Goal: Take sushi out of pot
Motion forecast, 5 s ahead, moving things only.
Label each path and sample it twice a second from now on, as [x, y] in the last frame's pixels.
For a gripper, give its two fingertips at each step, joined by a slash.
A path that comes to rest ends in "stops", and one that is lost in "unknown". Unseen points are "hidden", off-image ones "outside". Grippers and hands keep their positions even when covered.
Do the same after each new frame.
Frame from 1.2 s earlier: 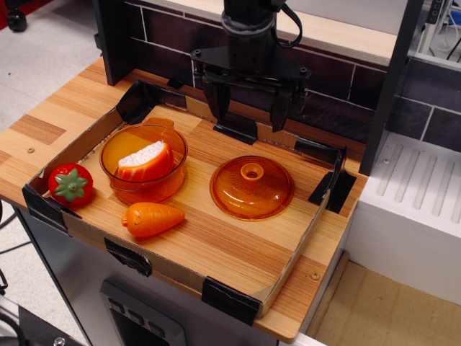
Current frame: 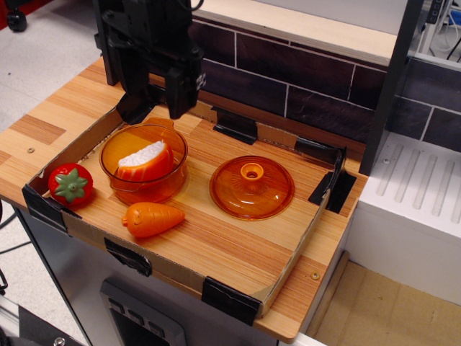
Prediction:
salmon sushi toy: [146, 163] [146, 163] [146, 163] [144, 158] [143, 156] [143, 154] [142, 142] [154, 128] [187, 153] [237, 219] [262, 236]
black robot gripper: [136, 97]/[176, 118] [129, 112]/[165, 133] [122, 126]/[155, 149] [121, 139]/[152, 161] [123, 146]/[151, 166] [126, 151]/[149, 169] [123, 138]/[147, 157] [132, 123]/[161, 143] [164, 149]/[196, 171] [212, 218]/[246, 242] [242, 236]/[268, 262]

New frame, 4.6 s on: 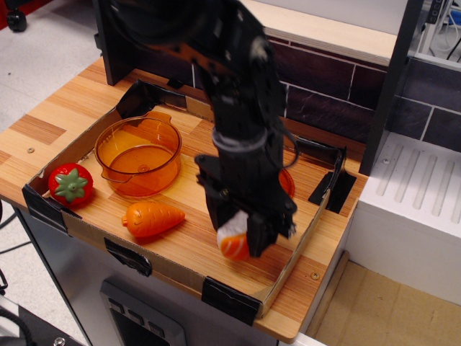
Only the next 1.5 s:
salmon sushi toy: [246, 232] [263, 236] [268, 235] [269, 235]
black robot gripper: [222, 231]/[256, 256] [241, 235]/[269, 262] [237, 225]/[274, 259] [243, 171]/[286, 200]

